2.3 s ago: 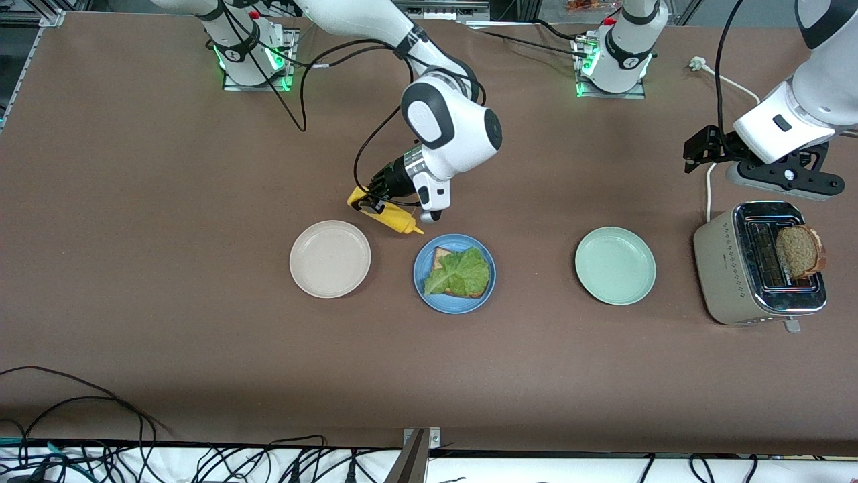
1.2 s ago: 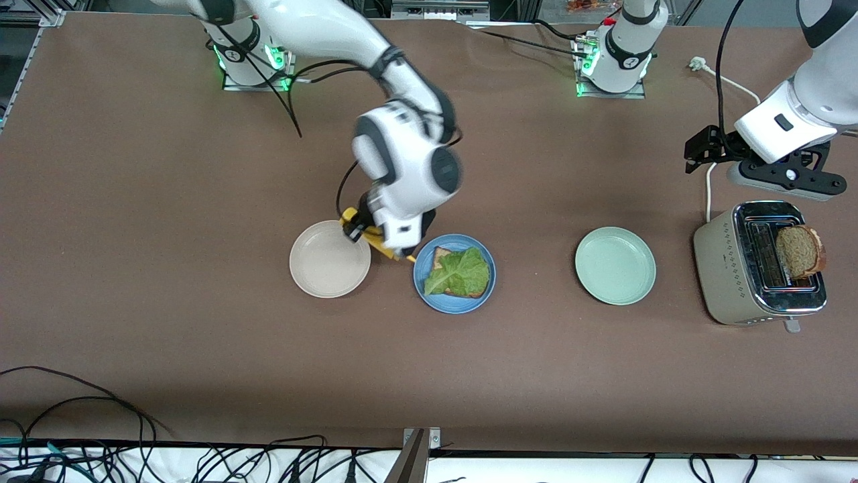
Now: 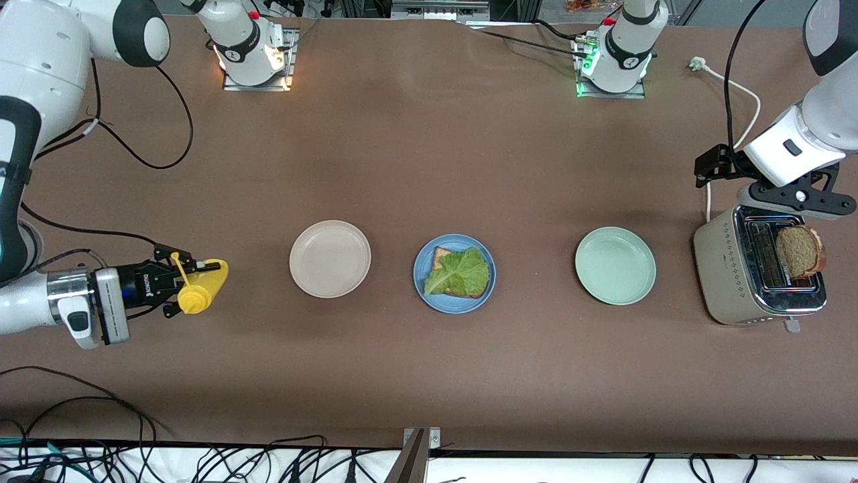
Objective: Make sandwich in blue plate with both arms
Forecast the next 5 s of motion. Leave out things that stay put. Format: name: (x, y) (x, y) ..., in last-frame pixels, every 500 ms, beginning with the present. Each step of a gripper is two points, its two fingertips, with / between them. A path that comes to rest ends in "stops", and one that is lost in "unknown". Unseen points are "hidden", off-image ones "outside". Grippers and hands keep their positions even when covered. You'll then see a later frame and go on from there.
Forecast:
yellow mustard bottle: (202, 286) (213, 286) (224, 286) (234, 289) (249, 295) (261, 299) (265, 296) stops
robot's left gripper: (699, 182)/(753, 192) (713, 193)/(767, 200) (769, 243)/(826, 245) (795, 266)/(851, 266) (798, 265)/(853, 266) (797, 266)/(851, 266) (797, 266)/(851, 267) (797, 266)/(851, 267) (797, 266)/(851, 267) (794, 257)/(839, 257) (787, 240)/(809, 240)
robot's right gripper: (223, 278)/(221, 266) (226, 281)/(224, 269) (245, 285)/(243, 274) (253, 291)/(251, 281) (267, 297)/(266, 286) (283, 303)/(282, 293) (282, 304)/(282, 292) (273, 316)/(272, 281) (240, 311)/(239, 276) (197, 303)/(197, 267) (151, 290)/(160, 256)

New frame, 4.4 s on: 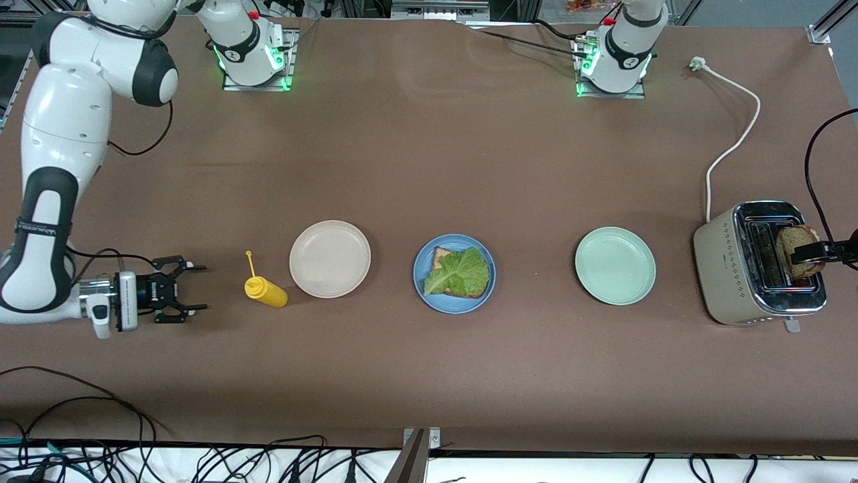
slice of brown bread: (800, 251) (803, 248) (805, 246) (786, 243) (688, 236) (590, 229) (495, 227) (456, 253) (449, 262) stops
robot's left gripper: (795, 259)/(843, 259) (786, 244)/(817, 243) (797, 239)/(803, 239) (820, 221)/(825, 221) (774, 210)/(780, 211) (622, 202)/(627, 204) (511, 212)/(514, 214) (471, 243)/(473, 244) (463, 252)/(465, 254) (465, 254)/(469, 257) (478, 261)/(492, 272)
robot's right gripper: (208, 304)/(207, 269) (163, 295)/(168, 260) (122, 271)/(145, 244) (86, 242)/(130, 233) (77, 206)/(124, 201) (79, 202)/(128, 198) (71, 198)/(121, 195) (55, 197)/(107, 195) (48, 195)/(99, 195) (35, 193)/(87, 194) (34, 193)/(86, 194)

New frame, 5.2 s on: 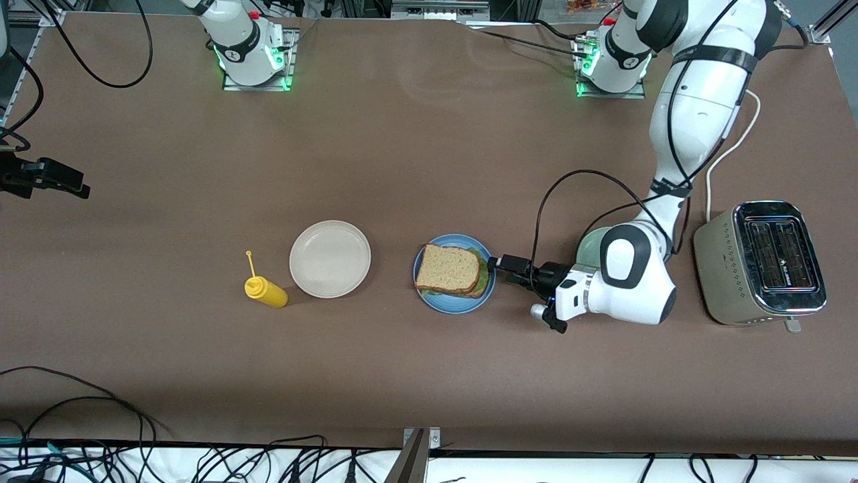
robot's left gripper: (489, 261)/(505, 276) (522, 259)/(549, 277) (582, 257)/(618, 278) (644, 231)/(693, 255) (684, 175)/(741, 193) (696, 159)/(749, 174) (692, 155)/(748, 170) (703, 157)/(760, 171) (695, 156)/(752, 171) stops
robot's right gripper: (32, 193)/(85, 194) (31, 193)/(84, 193) (30, 193)/(84, 193) (29, 192)/(83, 193) (24, 191)/(78, 191) (23, 190)/(78, 191) (23, 190)/(78, 191) (24, 190)/(79, 191) (29, 189)/(82, 189) (38, 184)/(91, 184) (39, 168)/(94, 168)

